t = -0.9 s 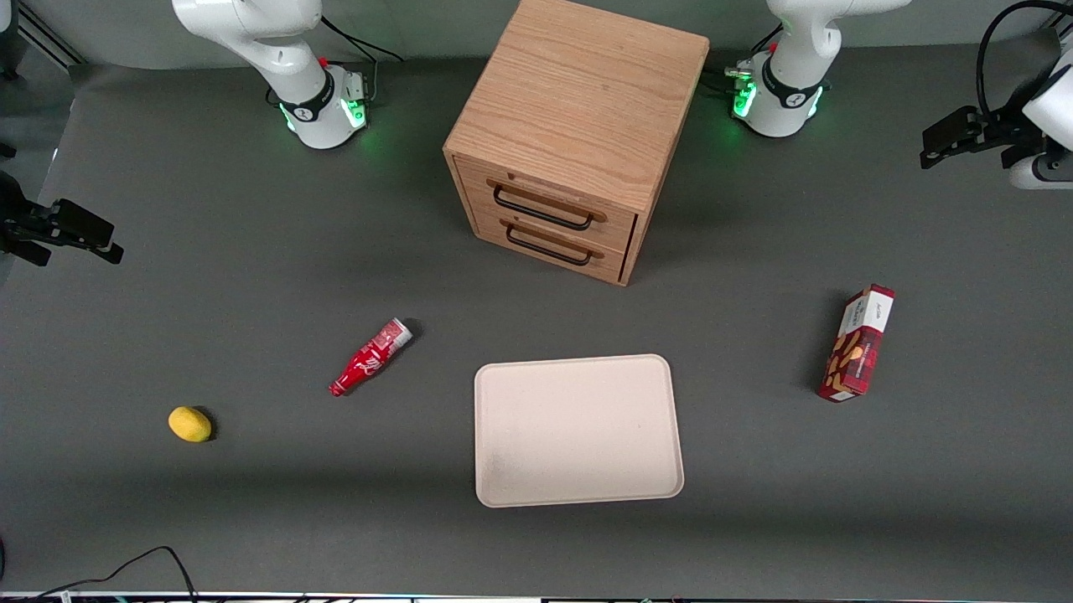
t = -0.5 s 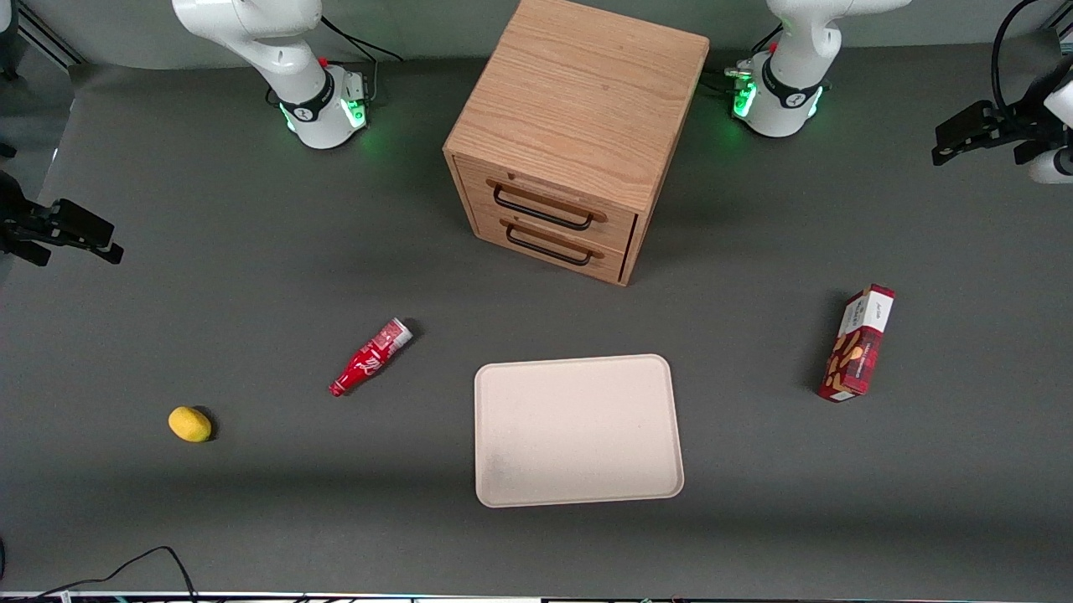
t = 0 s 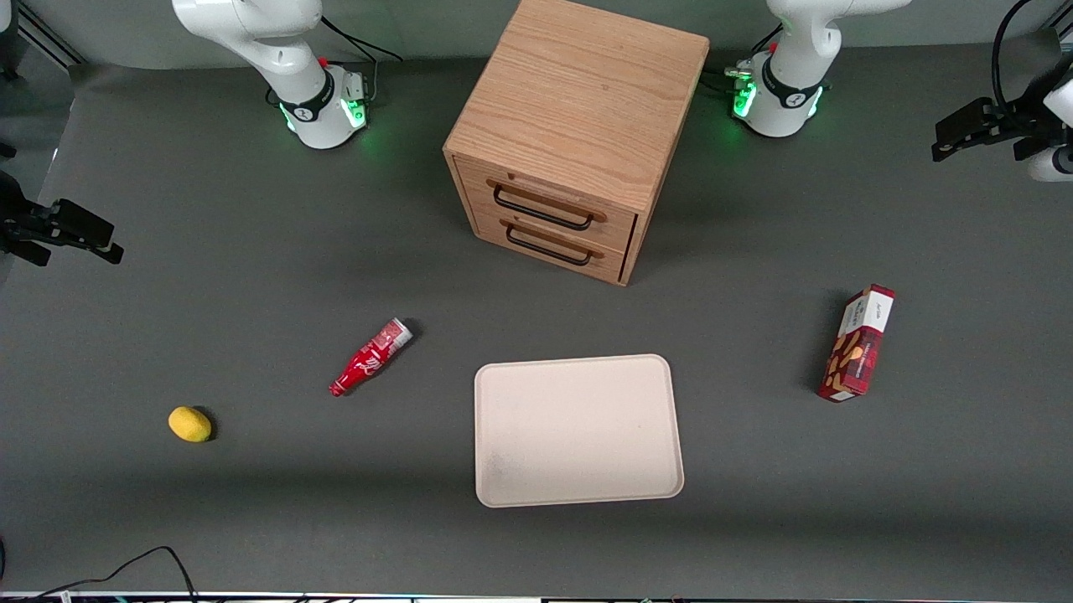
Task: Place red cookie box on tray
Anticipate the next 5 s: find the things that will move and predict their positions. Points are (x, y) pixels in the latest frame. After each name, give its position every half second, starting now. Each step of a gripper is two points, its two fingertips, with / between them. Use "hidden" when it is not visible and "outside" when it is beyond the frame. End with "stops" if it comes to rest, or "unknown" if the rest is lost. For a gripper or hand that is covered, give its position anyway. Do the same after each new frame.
red cookie box: (857, 342) (857, 342) (857, 342) (857, 342) (857, 342) (857, 342) (856, 342) (867, 338) (904, 314) (867, 284) (739, 326)
gripper: (936, 155)/(1012, 154) (939, 158)/(1015, 159) (934, 250)/(995, 273) (875, 313)/(923, 338) (847, 321)/(890, 344) (840, 323)/(883, 345) (841, 333)/(865, 345) (851, 338)/(862, 344) (914, 309)/(928, 315) (852, 269)/(869, 271) (708, 332)/(723, 331)

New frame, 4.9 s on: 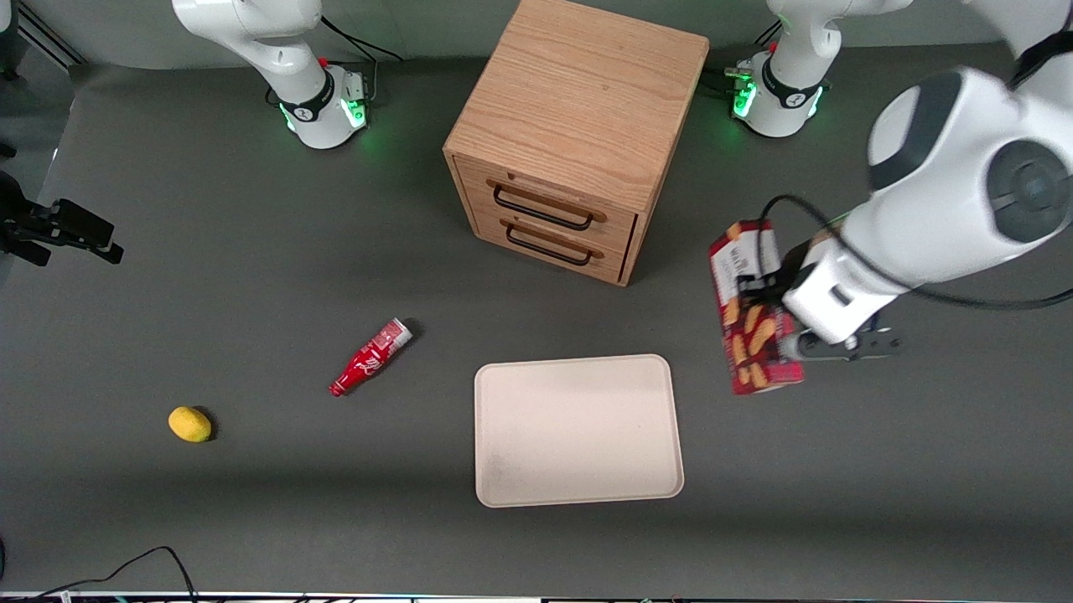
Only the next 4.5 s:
red cookie box: (756, 307) (697, 372) (670, 405) (667, 411) stops
gripper: (739, 305)/(755, 305) (664, 375)/(677, 373) (655, 403)/(668, 402) (655, 409)/(667, 409) (645, 410)/(681, 408) (646, 413)/(694, 410) (712, 373)/(772, 364) (871, 247)/(945, 241) (939, 146)/(1012, 145) (945, 131)/(1018, 134)

